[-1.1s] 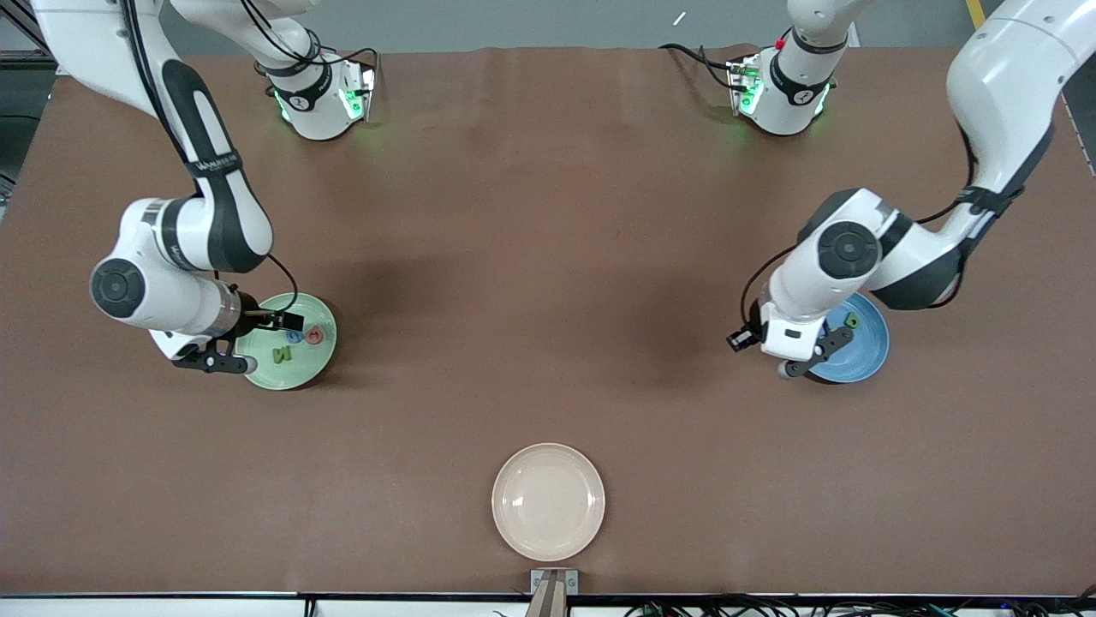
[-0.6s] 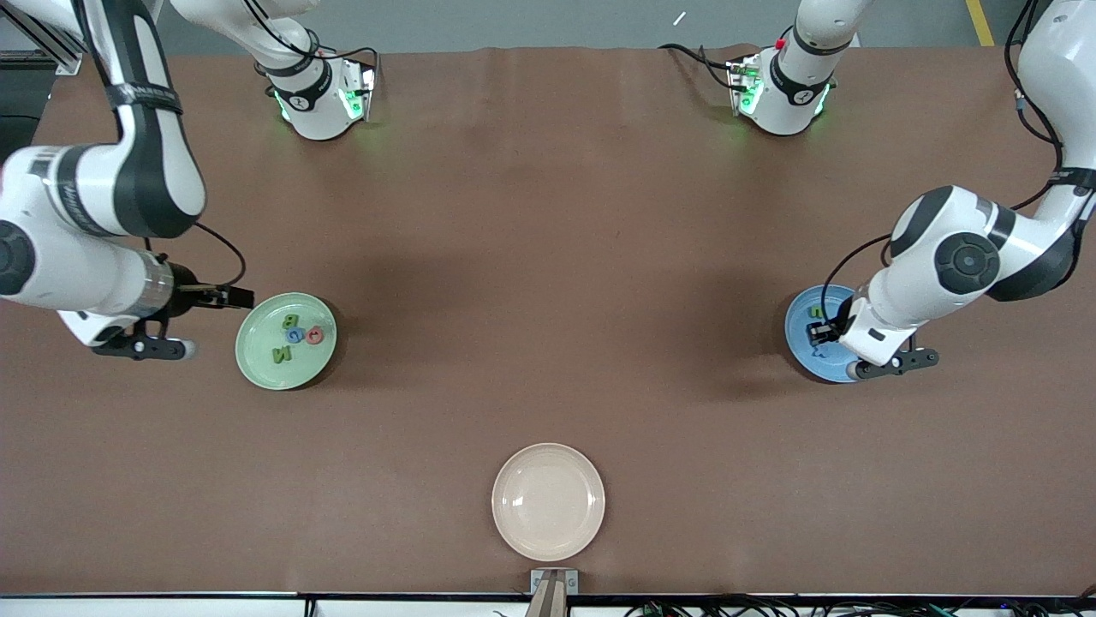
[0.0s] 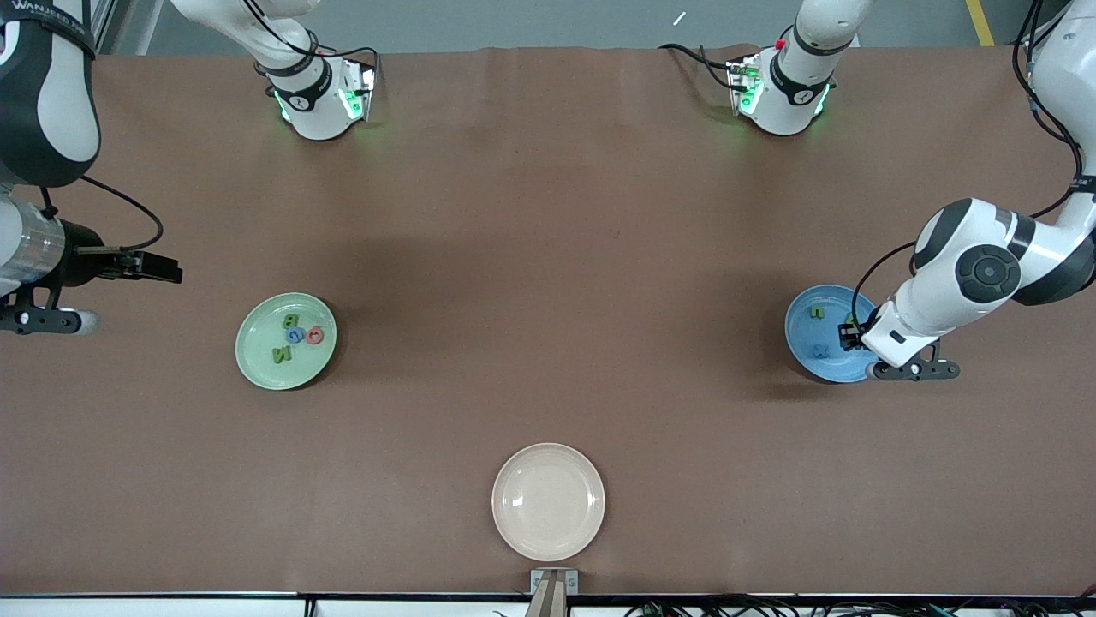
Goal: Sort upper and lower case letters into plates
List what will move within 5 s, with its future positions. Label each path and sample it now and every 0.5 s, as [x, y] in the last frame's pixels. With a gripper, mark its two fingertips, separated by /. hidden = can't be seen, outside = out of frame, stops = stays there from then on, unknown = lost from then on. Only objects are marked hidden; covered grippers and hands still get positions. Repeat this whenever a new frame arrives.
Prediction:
robot's left gripper: [847, 347]/[868, 347] [837, 349]/[856, 349] [825, 352]/[844, 352] [830, 352]/[850, 353] [829, 354]/[866, 354] [836, 353]/[885, 352] [834, 355]/[881, 351] [822, 344]/[868, 341] [814, 341]/[863, 337] [857, 320]/[911, 314] [906, 279]/[966, 273]
robot's right gripper: [118, 273]/[178, 276] [98, 278]/[161, 280] [75, 279]/[138, 280] [73, 281]/[137, 282] [69, 283]/[134, 283] [37, 287]/[107, 288] [47, 275]/[117, 274] [51, 255]/[119, 254] [51, 245]/[117, 244] [48, 242]/[113, 241] [51, 214]/[116, 212]

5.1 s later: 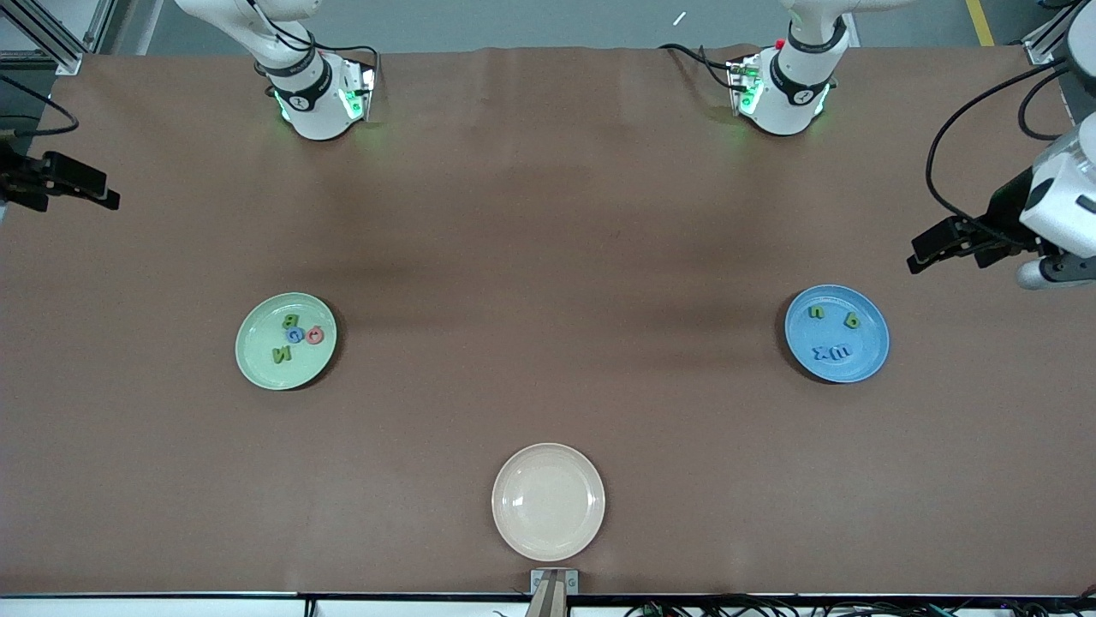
robot's left gripper: [912, 269]/[974, 264] [932, 256]/[997, 252] [931, 255]/[997, 251] [924, 254]/[991, 251] [923, 251]/[990, 248] [907, 247]/[975, 246] [908, 247]/[977, 245] [920, 248]/[988, 246] [918, 247]/[987, 244] [922, 245]/[991, 243] [925, 236]/[996, 234]
robot's right gripper: [51, 206]/[116, 204] [50, 192]/[116, 188] [36, 188]/[106, 184] stops

